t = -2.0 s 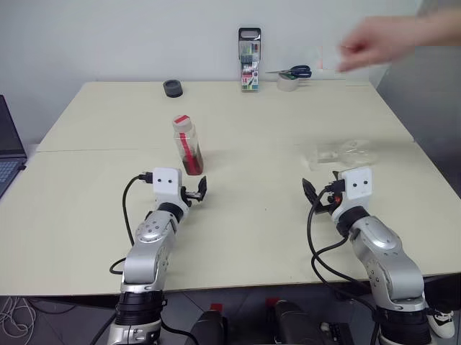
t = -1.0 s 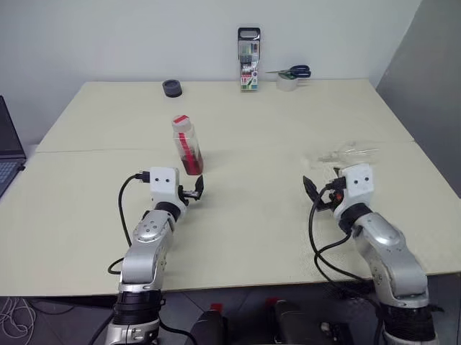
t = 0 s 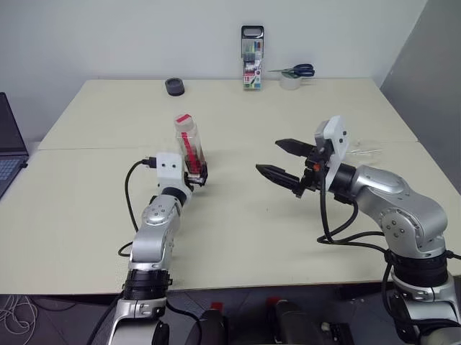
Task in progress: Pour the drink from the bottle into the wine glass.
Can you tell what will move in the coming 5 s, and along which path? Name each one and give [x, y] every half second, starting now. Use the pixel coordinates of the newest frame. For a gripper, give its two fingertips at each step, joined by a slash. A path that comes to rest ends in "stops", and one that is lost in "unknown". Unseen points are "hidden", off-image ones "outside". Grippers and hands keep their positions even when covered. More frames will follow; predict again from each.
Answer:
clear bottle with red tape: [189, 147] [189, 147] [189, 147] [196, 148] [212, 148] [256, 161] [202, 142] [186, 150] stops
white bottle cap with red tape: [182, 122] [182, 122] [182, 122] [191, 123] [210, 124] [258, 135] [197, 116] [178, 127] stops
left gripper: [168, 162]/[206, 162] [171, 149]/[210, 149] [172, 143]/[210, 142] [181, 142]/[211, 144] [202, 139]/[223, 144] [258, 153]/[273, 167] [189, 137]/[213, 139] [173, 146]/[197, 146] [165, 151]/[202, 150] [165, 139]/[205, 138] [164, 129]/[205, 129]
right gripper: [256, 165]/[275, 142] [256, 160]/[277, 137] [259, 156]/[281, 134] [261, 153]/[285, 132] [263, 147]/[289, 128] [256, 148]/[282, 126] [264, 142]/[290, 119] [261, 147]/[287, 123] stops

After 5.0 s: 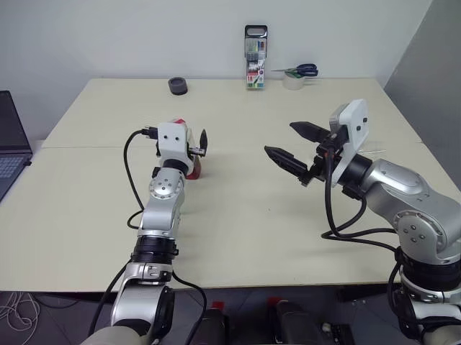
clear bottle with red tape: [186, 150] [186, 150] [186, 150] [217, 148] [258, 150] [267, 155] [274, 159] [274, 160] [273, 159] [262, 159] [261, 156]
white bottle cap with red tape: [178, 127] [178, 127] [180, 127] [216, 121] [260, 122] [270, 127] [277, 132] [278, 132] [278, 131] [267, 122] [265, 122]
left gripper: [164, 129]/[205, 129] [162, 136]/[203, 135] [171, 134]/[195, 134] [208, 130]/[230, 134] [259, 131]/[275, 144] [271, 140]/[283, 154] [279, 145]/[288, 160] [279, 144]/[290, 159] [279, 143]/[290, 158] [278, 140]/[286, 159] [277, 138]/[285, 157]
right gripper: [264, 147]/[290, 124] [264, 147]/[290, 124] [264, 147]/[290, 124] [261, 137]/[287, 114] [257, 127]/[286, 107] [255, 137]/[283, 116] [255, 141]/[282, 120] [264, 134]/[279, 123] [264, 134]/[279, 122] [263, 131]/[275, 108] [291, 131]/[301, 106]

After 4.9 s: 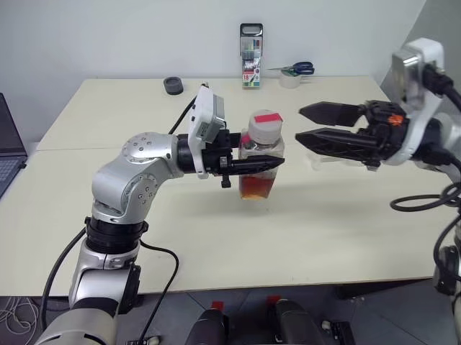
clear bottle with red tape: [261, 159] [262, 144] [269, 147] [272, 146] [274, 148] [277, 156] [277, 154] [275, 150] stops
white bottle cap with red tape: [266, 125] [263, 110] [272, 113] [276, 113] [279, 115] [285, 124] [284, 121] [281, 115] stops
left gripper: [277, 142]/[285, 160] [274, 125]/[286, 142] [280, 129]/[291, 146] [283, 129]/[294, 145] [285, 132]/[296, 147] [291, 141]/[301, 156] [290, 138]/[300, 154] [288, 133]/[299, 148] stops
right gripper: [295, 137]/[299, 111] [277, 111]/[309, 88] [259, 123]/[288, 95] [254, 121]/[278, 96] [263, 117]/[276, 100] [272, 132]/[276, 110] [270, 128]/[283, 103] [266, 119]/[291, 92] [269, 120]/[296, 92] [278, 125]/[303, 97] [287, 131]/[310, 102]

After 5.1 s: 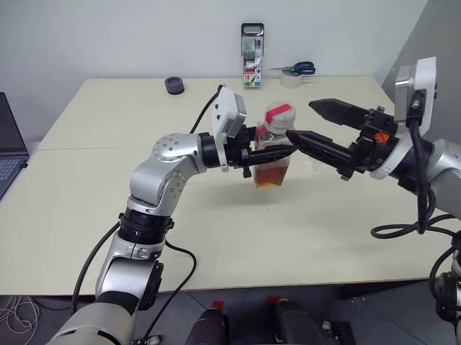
clear bottle with red tape: [274, 149] [273, 149] [273, 149] [275, 150] [277, 151] [277, 151] [261, 144] [235, 134] [208, 123] [189, 126] [178, 135]
white bottle cap with red tape: [279, 116] [280, 115] [291, 106] [335, 107] [339, 203] [342, 197] [342, 198] [343, 199] stops
left gripper: [287, 132]/[297, 147] [287, 131]/[297, 147] [286, 131]/[297, 147] [288, 134]/[299, 151] [290, 135]/[300, 152] [290, 135]/[300, 152] [269, 129]/[283, 142] [234, 117]/[253, 126] [200, 106]/[224, 110] [175, 114]/[203, 115] [160, 128]/[191, 128]
right gripper: [286, 132]/[308, 103] [274, 121]/[290, 101] [276, 107]/[291, 92] [320, 107]/[339, 95] [324, 198]/[346, 194] [321, 192]/[354, 188] [312, 182]/[345, 172] [298, 166]/[326, 146] [285, 150]/[307, 120] [272, 144]/[293, 114] [266, 141]/[288, 112]

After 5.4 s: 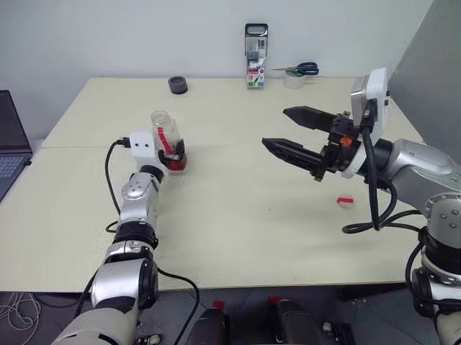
clear bottle with red tape: [169, 142] [169, 142] [166, 143] [162, 144] stops
white bottle cap with red tape: [345, 201] hidden [342, 201] [340, 200] [339, 200] hidden hidden [336, 198] stops
clear wine glass: [346, 155] [346, 155] [346, 155] [346, 155] [345, 154] [340, 152] [321, 146] [302, 140] [298, 146] [300, 157] [303, 167]
left gripper: [148, 139]/[182, 139] [151, 174]/[189, 176] [218, 170]/[242, 190] [240, 165]/[258, 193] [234, 164]/[253, 193] [225, 161]/[244, 190] [218, 167]/[238, 195] [210, 173]/[232, 200] [208, 181]/[230, 207] [212, 185]/[233, 212] [216, 190]/[236, 217]
right gripper: [261, 139]/[283, 111] [287, 173]/[310, 154] [331, 156]/[338, 170] [338, 150]/[340, 173] [323, 144]/[325, 165] [320, 139]/[322, 156] [305, 142]/[310, 152] [289, 145]/[297, 148] [286, 154]/[295, 154] [287, 164]/[297, 165] [288, 175]/[300, 176]

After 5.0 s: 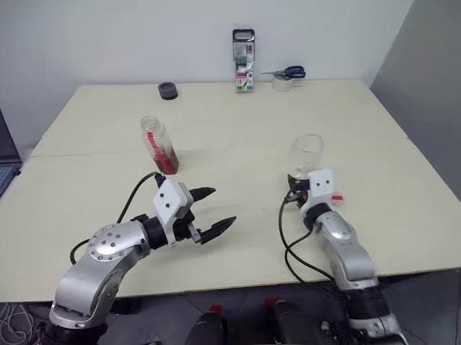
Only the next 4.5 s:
clear wine glass: [303, 167] [239, 147] [227, 149] [227, 150] [228, 151] stops
left gripper: [216, 190]/[236, 217] [162, 200]/[196, 211] [143, 200]/[181, 207] [143, 194]/[180, 199] [142, 188]/[178, 192] [120, 182]/[161, 180] [133, 167]/[173, 167] [134, 162]/[174, 162] [132, 153]/[173, 152] [140, 145]/[179, 144]
right gripper: [288, 175]/[300, 176] [230, 157]/[241, 157] [227, 162]/[240, 158] [240, 170]/[258, 160] [254, 177]/[275, 163] [272, 170]/[295, 151] [265, 166]/[284, 136] [263, 173]/[282, 139] [258, 166]/[278, 133] [259, 160]/[281, 131]

